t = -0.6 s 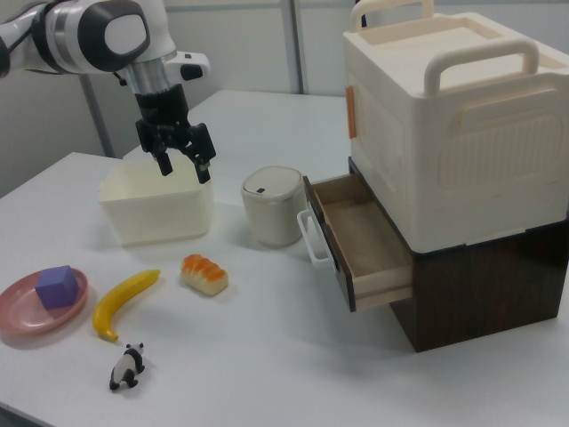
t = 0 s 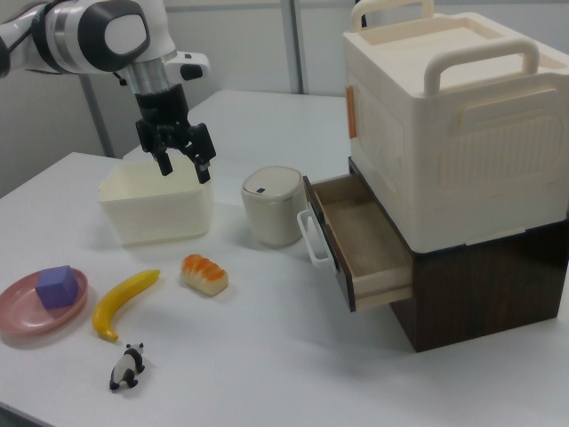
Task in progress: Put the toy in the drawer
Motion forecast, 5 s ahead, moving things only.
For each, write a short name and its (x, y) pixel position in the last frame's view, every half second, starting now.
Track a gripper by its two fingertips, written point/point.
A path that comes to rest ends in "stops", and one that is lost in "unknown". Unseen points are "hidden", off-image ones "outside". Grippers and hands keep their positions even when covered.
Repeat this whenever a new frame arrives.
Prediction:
toy panda: (127, 366) (127, 366) (127, 366) (127, 366) (127, 366) (127, 366) (123, 366) (119, 366) (162, 319) (221, 253) (278, 215)
gripper: (207, 183)/(172, 176) (207, 183)/(172, 177) (199, 185)/(165, 179) (174, 194)/(138, 190) (163, 225)/(127, 222) (159, 281)/(120, 277) (153, 343)/(113, 338) (136, 365)/(117, 362) (161, 327)/(144, 324) (223, 241)/(207, 239) (303, 193)/(288, 191)

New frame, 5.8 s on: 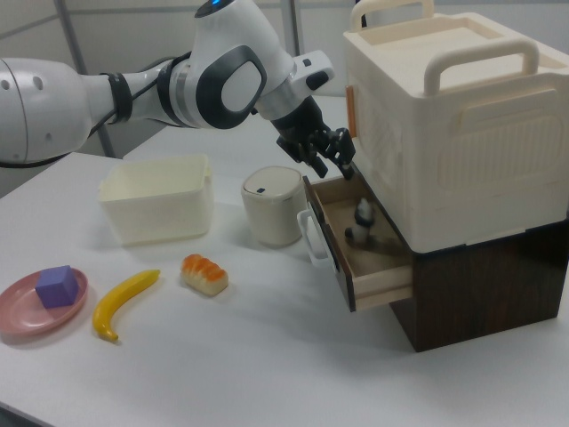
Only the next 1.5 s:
toy panda: (361, 222) (372, 257) (374, 263) (373, 264)
gripper: (353, 177)/(330, 176) (323, 165)/(288, 161) (250, 174)/(218, 171) (203, 169)/(172, 158)

